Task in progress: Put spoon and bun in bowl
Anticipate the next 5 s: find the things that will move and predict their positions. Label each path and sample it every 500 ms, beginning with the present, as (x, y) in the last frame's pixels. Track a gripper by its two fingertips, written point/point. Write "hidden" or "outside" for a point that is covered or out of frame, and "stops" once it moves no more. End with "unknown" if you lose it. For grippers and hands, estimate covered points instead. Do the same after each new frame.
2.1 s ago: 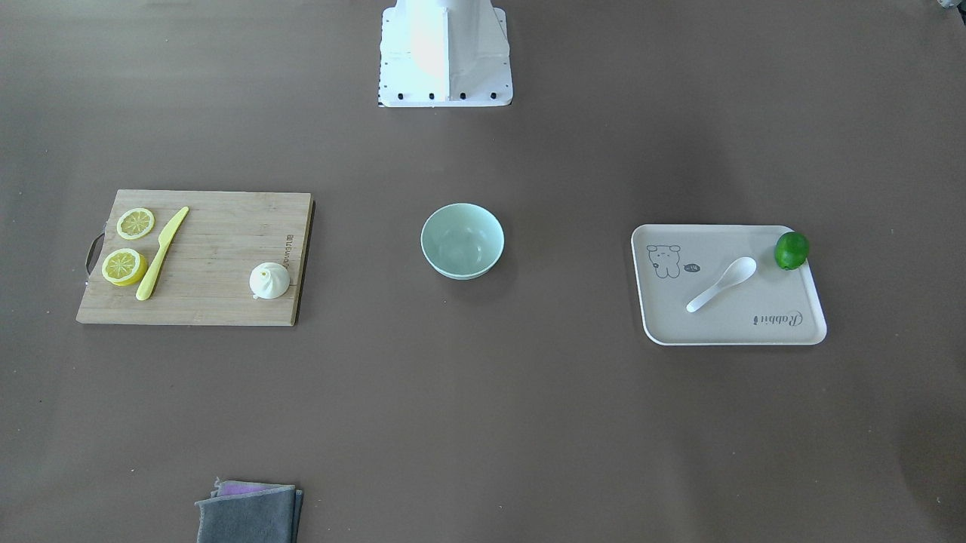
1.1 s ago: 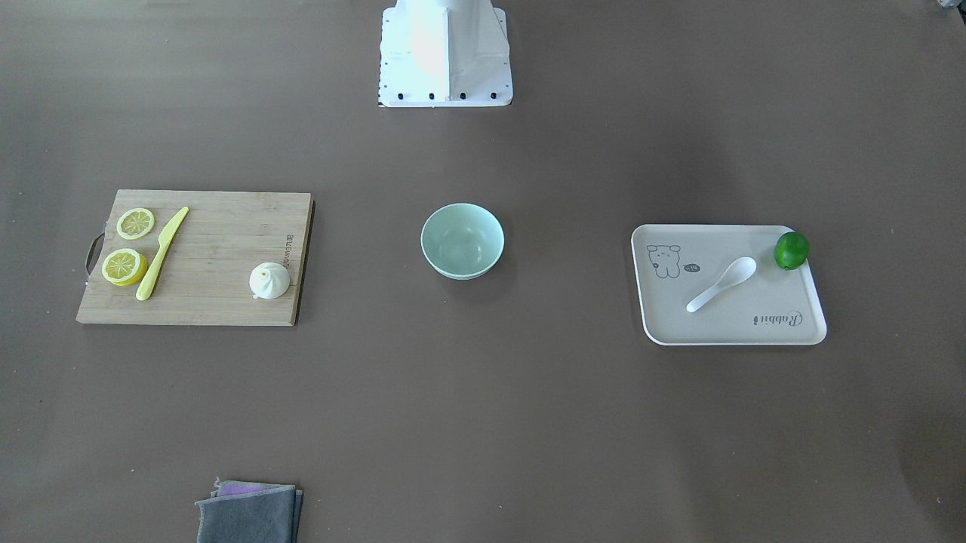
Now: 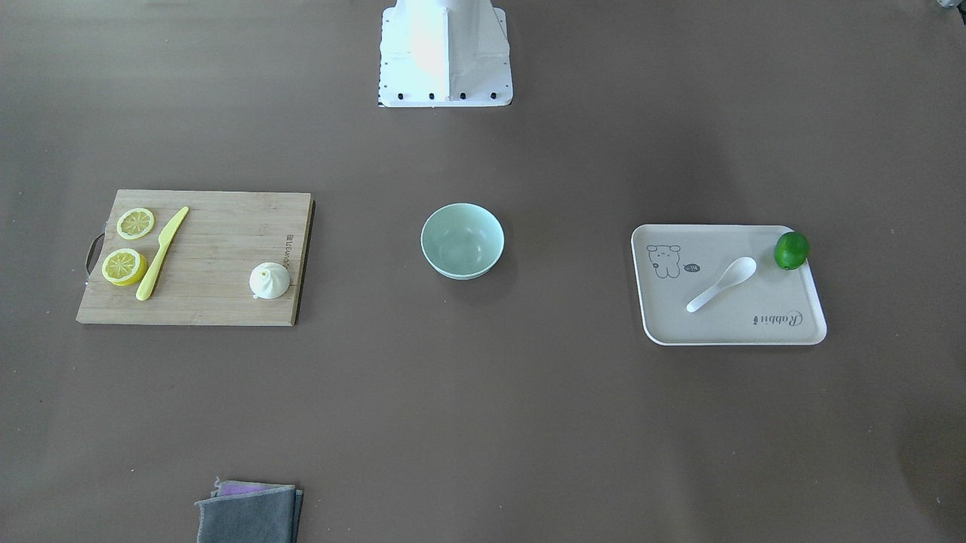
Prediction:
robot's left gripper: outside outside outside (938, 254)/(875, 228) (821, 278)/(769, 242) (756, 296)/(714, 256) (741, 304)/(701, 266) (742, 308)/(703, 273) (733, 306)/(699, 276) (726, 303)/(697, 277) (721, 302)/(702, 286)
robot's right gripper: outside outside outside outside outside outside (71, 255)/(13, 271) (142, 259)/(85, 274) (161, 259)/(104, 274) (168, 258)/(112, 274) (173, 257)/(116, 271)

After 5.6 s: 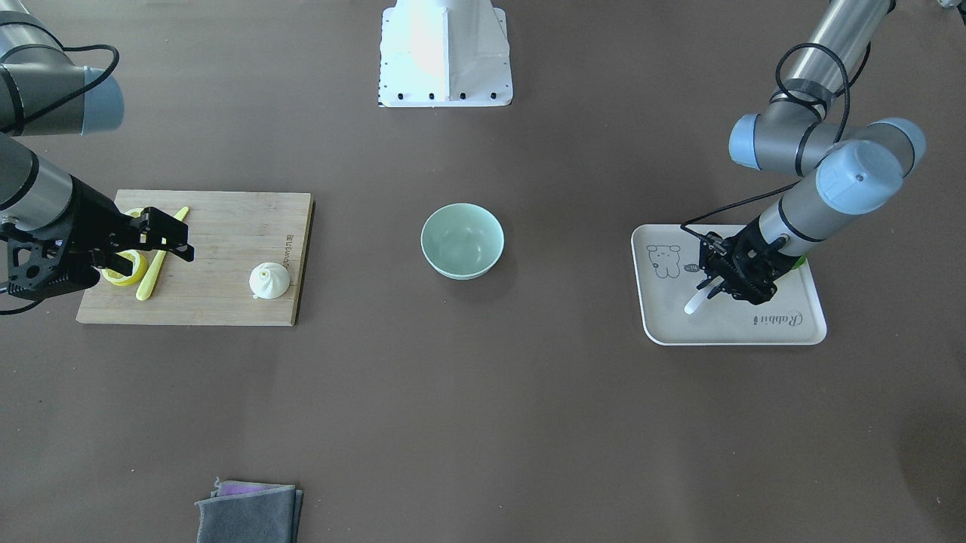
white ceramic spoon: (720, 282) (668, 277) (617, 271) (577, 265) (539, 258) (512, 247) (485, 237) (474, 246) (463, 256) stops
white steamed bun: (269, 281) (269, 281) (269, 281) (269, 281) (271, 281) (285, 281) (299, 281) (332, 269) (366, 257) (407, 246) (447, 237)
robot's left gripper: (708, 296)/(701, 289) (668, 297)/(659, 292) (618, 292)/(609, 290) (566, 283)/(557, 281) (547, 278)/(538, 276) (530, 274)/(521, 272) (488, 257)/(480, 255) (473, 256)/(463, 255) (494, 262)/(453, 253) (625, 301)/(571, 290) (710, 293)/(650, 282)
robot's right gripper: (191, 256)/(135, 270) (230, 263)/(173, 275) (255, 266)/(199, 275) (283, 264)/(231, 270) (284, 276)/(246, 280) (297, 280)/(282, 282) (306, 274)/(295, 276) (318, 269)/(310, 270) (352, 257)/(344, 258) (421, 233)/(413, 235) (452, 231)/(445, 232)

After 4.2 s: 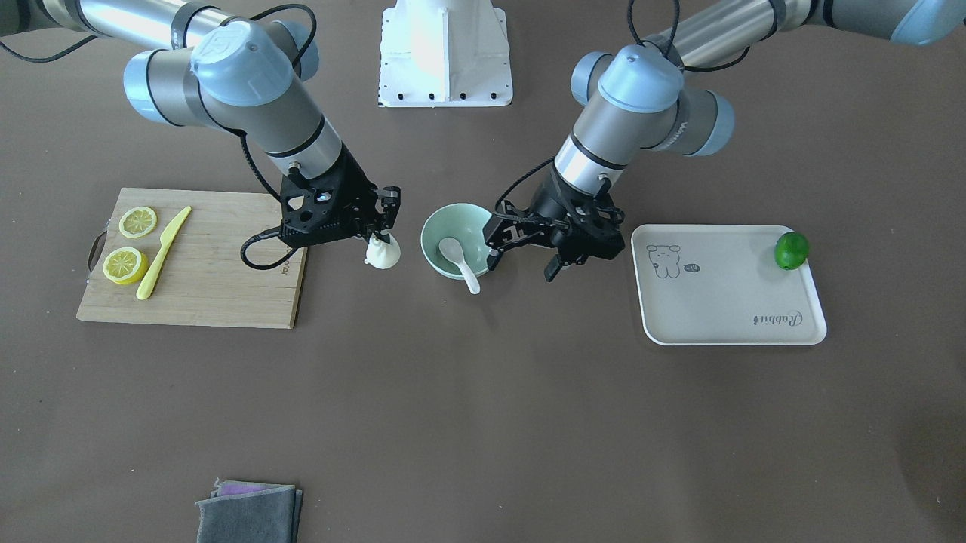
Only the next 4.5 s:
white steamed bun: (382, 252) (429, 241) (447, 237) stops
robot's left gripper: (546, 280)/(493, 268) (685, 300)/(627, 290) (715, 292)/(655, 282) (756, 304)/(691, 295) (884, 297)/(814, 294) outside/(912, 267) outside outside stops
robot's right gripper: (388, 243)/(380, 245) (443, 231)/(435, 233) (459, 234)/(444, 238) (465, 225)/(412, 239) (330, 252)/(272, 270) (93, 299)/(26, 310) outside outside outside outside

